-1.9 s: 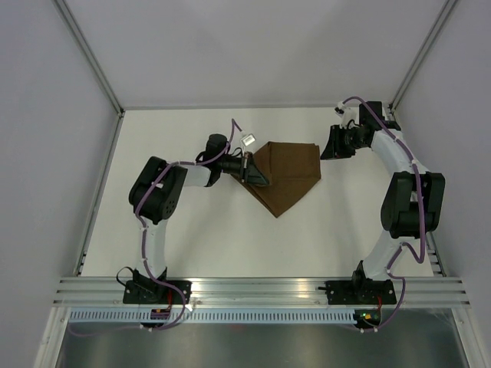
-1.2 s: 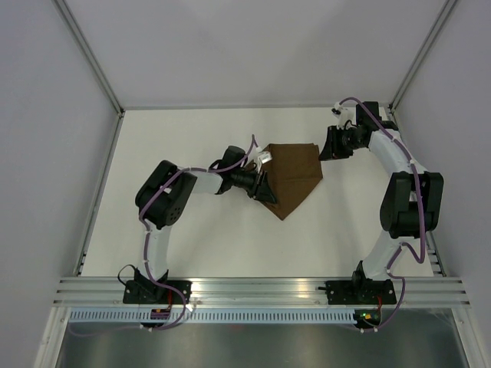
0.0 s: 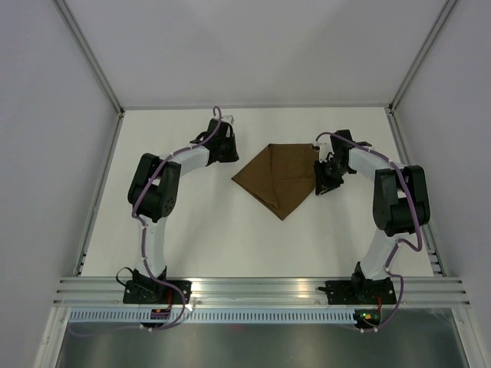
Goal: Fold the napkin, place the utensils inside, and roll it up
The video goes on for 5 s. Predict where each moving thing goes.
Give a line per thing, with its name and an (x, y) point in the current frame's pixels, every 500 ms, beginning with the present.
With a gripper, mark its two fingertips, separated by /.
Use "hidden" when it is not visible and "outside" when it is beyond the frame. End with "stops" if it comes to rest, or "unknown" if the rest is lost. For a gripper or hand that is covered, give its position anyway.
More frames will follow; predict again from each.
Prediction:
brown napkin: (282, 176) (281, 176) (276, 178) (272, 183) stops
robot's left gripper: (236, 158)/(238, 158) (239, 167)/(240, 167) (241, 184)/(241, 183) (237, 197)/(238, 196) (222, 185)/(228, 183) (215, 166)/(223, 165) (215, 167)/(224, 166) (215, 168)/(224, 167) (215, 168)/(224, 167) (216, 170)/(224, 170) (218, 179)/(226, 179)
robot's right gripper: (317, 193)/(320, 192) (313, 189)/(316, 189) (306, 180)/(309, 179) (299, 180)/(302, 178) (309, 174)/(318, 170) (289, 190)/(295, 179) (284, 213)/(287, 198) (272, 220)/(273, 203) (271, 219)/(271, 205) (270, 215)/(271, 204) (269, 211)/(269, 208)

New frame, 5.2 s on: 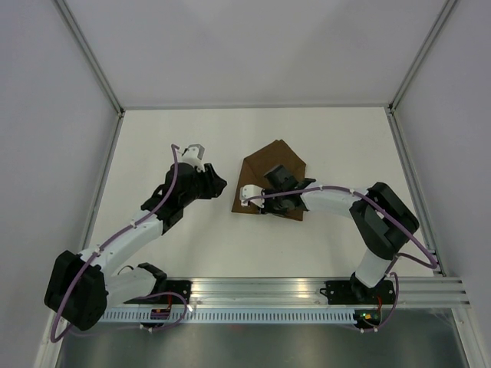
brown napkin: (272, 183) (274, 184) (283, 190) (288, 196) (289, 198) stops
robot's left gripper: (217, 182)/(226, 182) (232, 190)/(238, 192) (248, 203)/(253, 207) (277, 209)/(281, 217) (280, 223)/(282, 232) (280, 225)/(281, 235) (281, 221)/(282, 231) (285, 228)/(285, 229) stops
robot's right gripper: (269, 211)/(269, 208) (274, 212)/(274, 209) (281, 219)/(281, 217) (284, 226)/(284, 224) (285, 228)/(285, 227) (285, 229)/(285, 228) (285, 229)/(285, 228) (287, 229)/(287, 228) (289, 230)/(289, 228) (291, 221)/(293, 213) (299, 202)/(304, 193)

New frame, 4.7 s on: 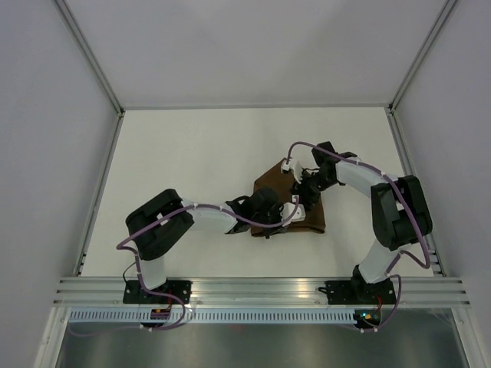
robot's left gripper: (286, 231)/(286, 231) (288, 232)/(288, 232) (289, 233)/(289, 233) (287, 232)/(287, 232) (286, 232)/(286, 232) (285, 232)/(285, 232) (285, 232)/(285, 232) (284, 231)/(284, 231) (283, 228)/(284, 228) (278, 205)/(280, 206) (250, 188)/(251, 189)
robot's right gripper: (294, 212)/(296, 203) (304, 204)/(309, 195) (309, 219)/(312, 209) (295, 233)/(296, 223) (291, 238)/(290, 228) (289, 236)/(288, 225) (287, 235)/(286, 225) (286, 231)/(285, 227) stops

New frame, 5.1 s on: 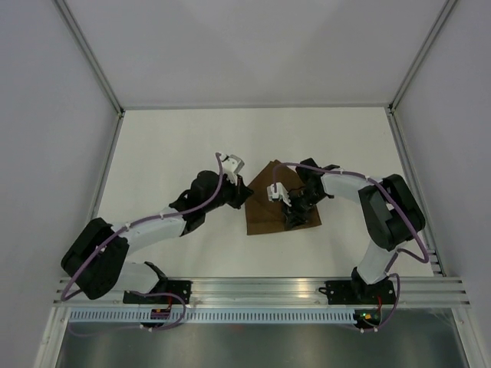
brown napkin: (280, 202) (283, 210) (286, 214) (288, 217) (290, 218) (290, 219) (292, 219) (292, 218) (292, 215) stops
robot's left gripper: (252, 190)/(253, 190) (271, 211)/(273, 215) (285, 239)/(286, 244) (288, 244)/(289, 251) (291, 243)/(291, 249) (292, 247)/(292, 247) (294, 246)/(294, 246) (295, 240)/(295, 240) stops
robot's right gripper: (286, 230)/(285, 227) (288, 240)/(288, 238) (291, 245)/(291, 243) (292, 245)/(292, 244) (292, 246)/(292, 245) (293, 247)/(293, 244) (297, 225)/(297, 217) (315, 212)/(318, 202) (309, 237)/(310, 222) (301, 242)/(301, 229) (296, 241)/(296, 233)

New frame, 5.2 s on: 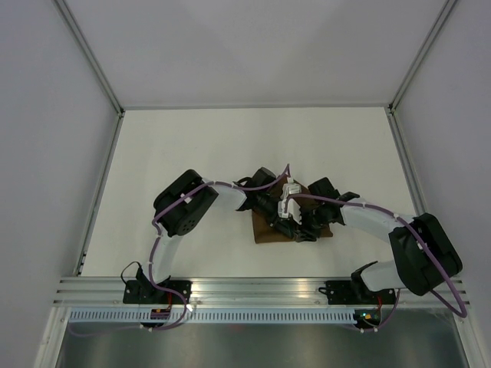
robot's left gripper: (292, 237)/(292, 237) (286, 234)/(287, 235) (275, 222)/(277, 224) (262, 208)/(265, 211) (287, 232)/(289, 240) (289, 230)/(290, 239) (289, 232)/(290, 238) (291, 233)/(292, 238) (291, 232)/(292, 237) stops
robot's right gripper: (295, 240)/(295, 233) (292, 238)/(292, 234) (292, 237)/(292, 234) (291, 239)/(291, 236) (291, 238)/(291, 237) (290, 238)/(291, 237) (290, 238)/(291, 236) (292, 237)/(293, 232) (308, 205)/(311, 196) (301, 236)/(302, 219) (292, 236)/(292, 222)

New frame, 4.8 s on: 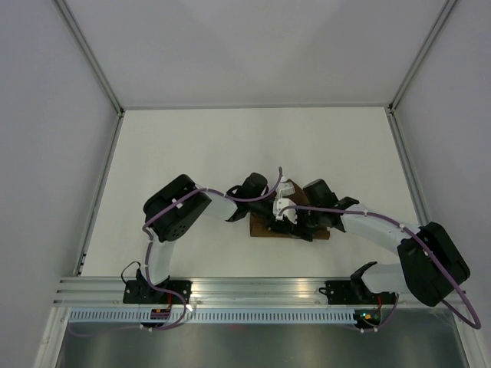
robot's left gripper: (291, 232)/(292, 234) (290, 231)/(291, 233) (283, 227)/(284, 229) (273, 219)/(275, 222) (264, 210)/(267, 215) (283, 221)/(287, 230) (281, 223)/(284, 237) (288, 228)/(289, 236) (291, 233)/(292, 238) stops
robot's right gripper: (293, 236)/(293, 220) (291, 235)/(291, 230) (285, 233)/(285, 228) (286, 231)/(286, 227) (286, 229)/(286, 226) (287, 229)/(287, 226) (290, 233)/(290, 231) (291, 235)/(291, 234) (294, 236)/(295, 232) (306, 210)/(308, 199) (301, 233)/(304, 217)

